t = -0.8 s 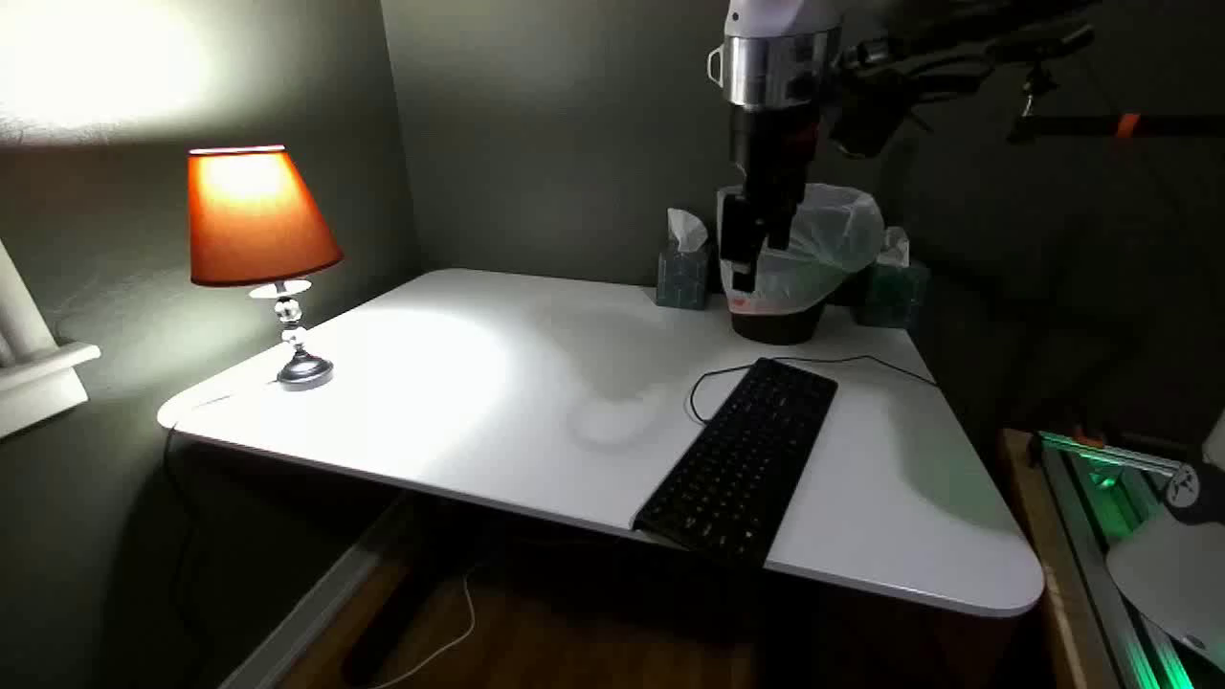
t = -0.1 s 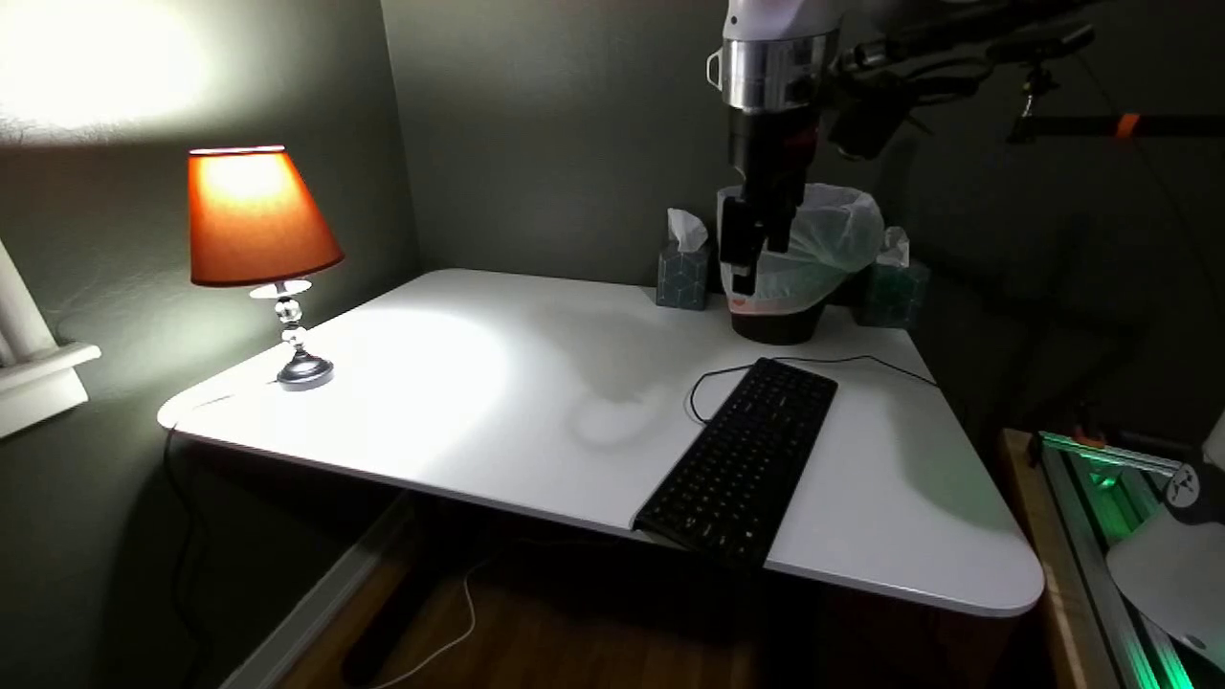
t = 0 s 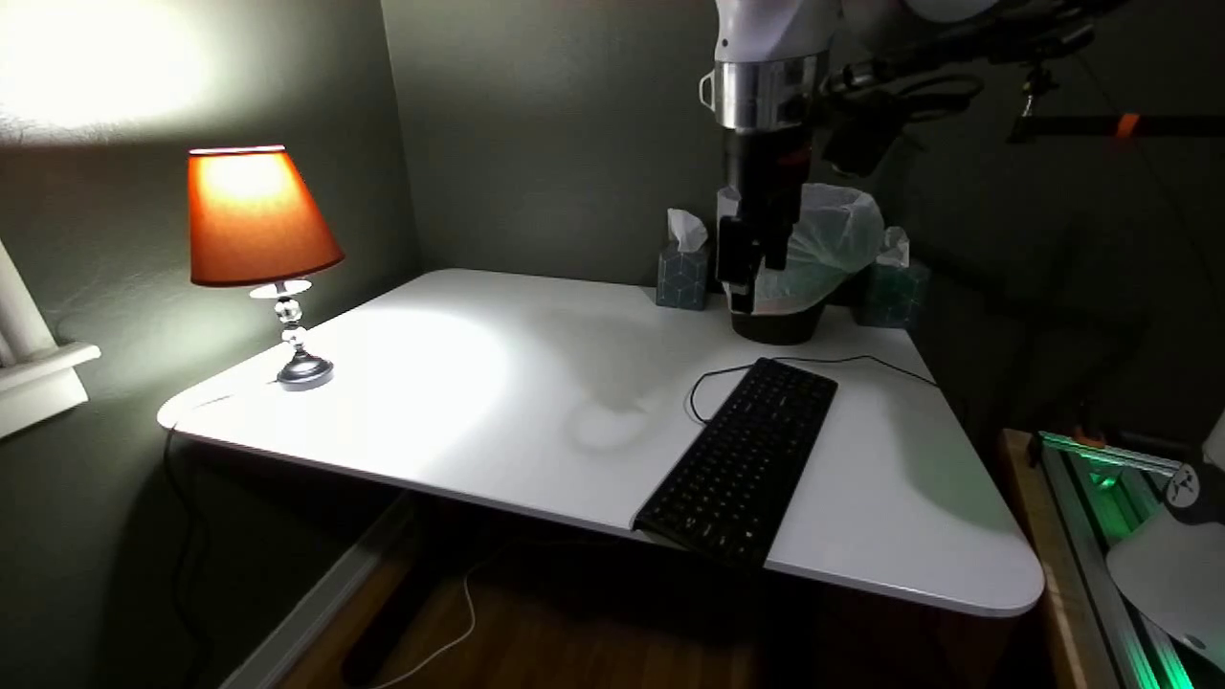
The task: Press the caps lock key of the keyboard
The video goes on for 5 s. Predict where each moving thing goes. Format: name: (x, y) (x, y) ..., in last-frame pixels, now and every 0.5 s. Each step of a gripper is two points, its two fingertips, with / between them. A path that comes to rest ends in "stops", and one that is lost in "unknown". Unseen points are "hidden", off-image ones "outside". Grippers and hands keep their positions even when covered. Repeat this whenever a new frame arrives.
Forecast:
gripper: (773, 268)/(743, 308) (755, 366)/(726, 411) (742, 434)/(717, 473) (725, 478)/(717, 489) (710, 496)/(710, 496) (702, 504)/(701, 504) (699, 517)/(699, 518) (695, 525)/(695, 525) stops

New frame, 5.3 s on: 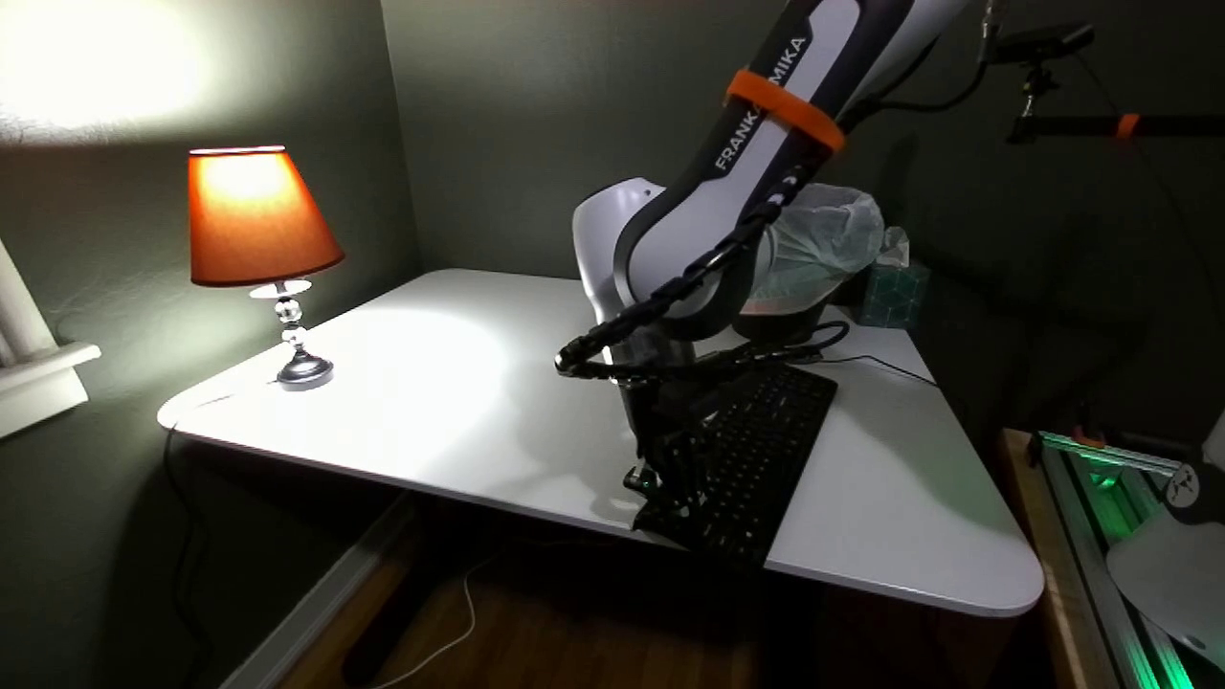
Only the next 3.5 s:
gripper: (695, 527)/(695, 528) (697, 526)/(696, 526) (697, 526)/(696, 527) (693, 526)/(693, 526) (693, 504)/(677, 517) (711, 459)/(663, 496) (722, 427)/(664, 469) (737, 401)/(677, 443)

